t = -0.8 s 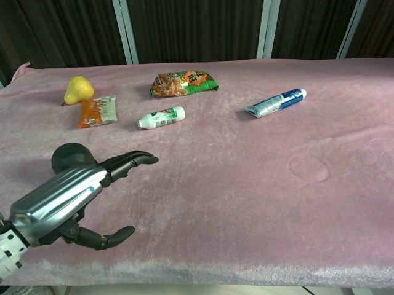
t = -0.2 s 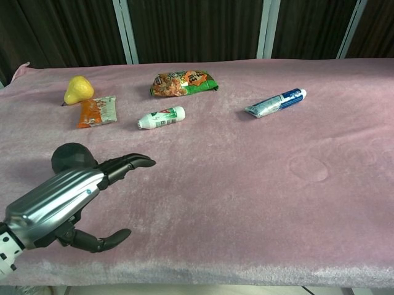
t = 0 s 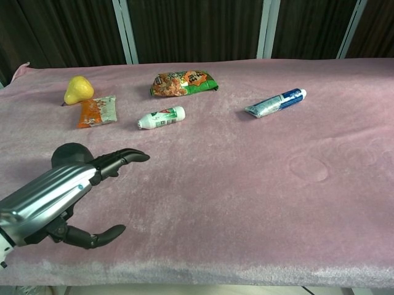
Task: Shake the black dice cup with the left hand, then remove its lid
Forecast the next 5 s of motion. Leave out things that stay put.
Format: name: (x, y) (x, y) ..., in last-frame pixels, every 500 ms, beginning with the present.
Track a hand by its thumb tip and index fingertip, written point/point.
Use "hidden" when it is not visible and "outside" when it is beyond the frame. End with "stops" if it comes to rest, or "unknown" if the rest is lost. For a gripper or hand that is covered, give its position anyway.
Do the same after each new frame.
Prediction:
black dice cup lid: (74, 164) (74, 164) (74, 164) (74, 164) (75, 164) (78, 166) (65, 142) (38, 111) (46, 111) (42, 114) (44, 111)
black dice cup base: (78, 173) (78, 173) (78, 173) (78, 173) (79, 173) (82, 175) (72, 152) (49, 122) (61, 123) (53, 124) (55, 122)
left robot hand: (125, 227)/(150, 157) (98, 168)/(106, 122) (58, 178)/(77, 120) (67, 183)/(83, 132) (76, 183)/(89, 136) (81, 184)/(93, 144) (69, 162)/(80, 122) (46, 133)/(55, 89) (50, 129)/(67, 90) (46, 135)/(65, 93) (49, 134)/(65, 89)

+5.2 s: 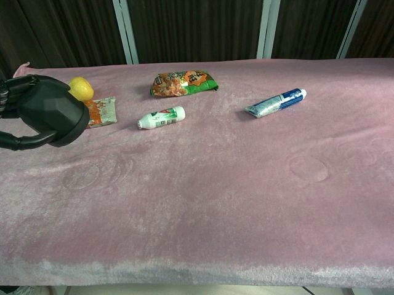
black dice cup lid: (50, 109) (68, 147) (80, 175) (79, 175) (79, 173) (79, 173) (79, 173) (68, 171) (39, 170) (28, 174) (28, 177)
black dice cup base: (65, 122) (79, 158) (84, 183) stops
left robot hand: (56, 132)/(70, 88) (74, 169)/(87, 127) (81, 197)/(97, 149) (76, 197)/(95, 140) (72, 187)/(90, 129) (71, 180)/(90, 128) (74, 182)/(93, 143) (63, 179)/(81, 141) (35, 179)/(55, 140) (9, 166)/(30, 119) outside

